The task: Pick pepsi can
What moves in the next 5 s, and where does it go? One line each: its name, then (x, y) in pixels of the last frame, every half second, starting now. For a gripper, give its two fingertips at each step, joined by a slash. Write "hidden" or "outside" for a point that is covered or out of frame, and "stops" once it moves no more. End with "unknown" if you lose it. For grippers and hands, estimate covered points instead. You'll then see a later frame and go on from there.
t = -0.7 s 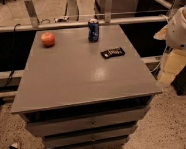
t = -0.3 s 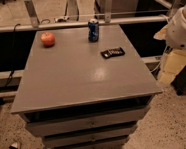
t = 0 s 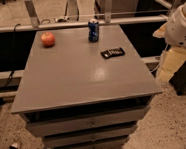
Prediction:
blue pepsi can: (94, 31) (94, 31) (94, 31) (94, 31) (94, 31) (94, 31) (94, 31) (94, 30) (96, 27) (94, 26) (91, 24)
robot gripper: (160, 82)/(154, 35) (143, 66)/(142, 26) (125, 55)/(129, 21) (108, 46)/(117, 18) (98, 41)/(109, 18) (91, 37)/(102, 19) (86, 34)/(96, 20) (86, 31)/(94, 22) (91, 28)/(94, 22) (89, 27)/(93, 22) (85, 25)/(89, 19)

